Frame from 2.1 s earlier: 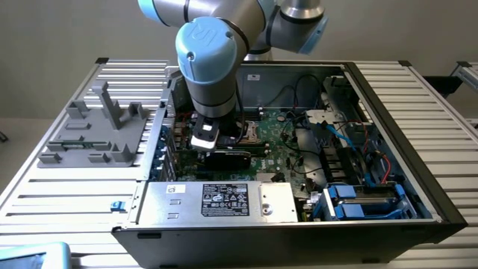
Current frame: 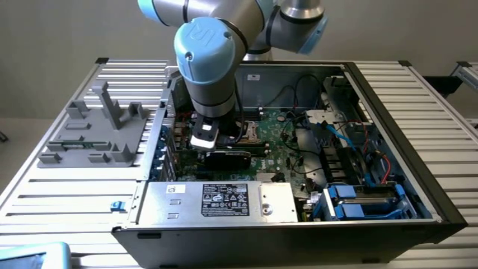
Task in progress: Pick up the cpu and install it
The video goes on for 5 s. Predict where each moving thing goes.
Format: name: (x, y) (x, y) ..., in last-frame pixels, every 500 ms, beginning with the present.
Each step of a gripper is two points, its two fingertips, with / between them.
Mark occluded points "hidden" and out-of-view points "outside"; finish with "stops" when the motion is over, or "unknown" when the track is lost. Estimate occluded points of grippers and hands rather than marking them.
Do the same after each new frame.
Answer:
gripper: (221, 138)/(222, 138) (221, 138)/(221, 138) (221, 139)/(221, 139) (221, 139)/(222, 139) (221, 139)/(222, 139) (220, 139)/(221, 139) (220, 134)/(220, 134) (221, 129)/(221, 129) stops

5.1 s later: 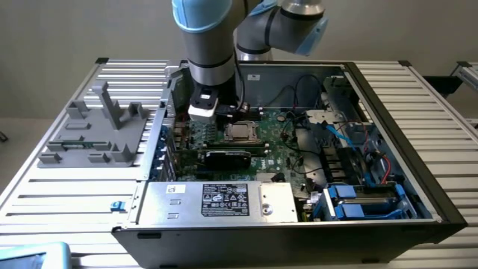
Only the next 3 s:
gripper: (222, 128)/(223, 128) (224, 124)/(224, 124) (227, 121)/(227, 121) (230, 121)/(231, 121) (235, 119)/(236, 119) (240, 117)/(241, 118) (242, 118)/(242, 118)

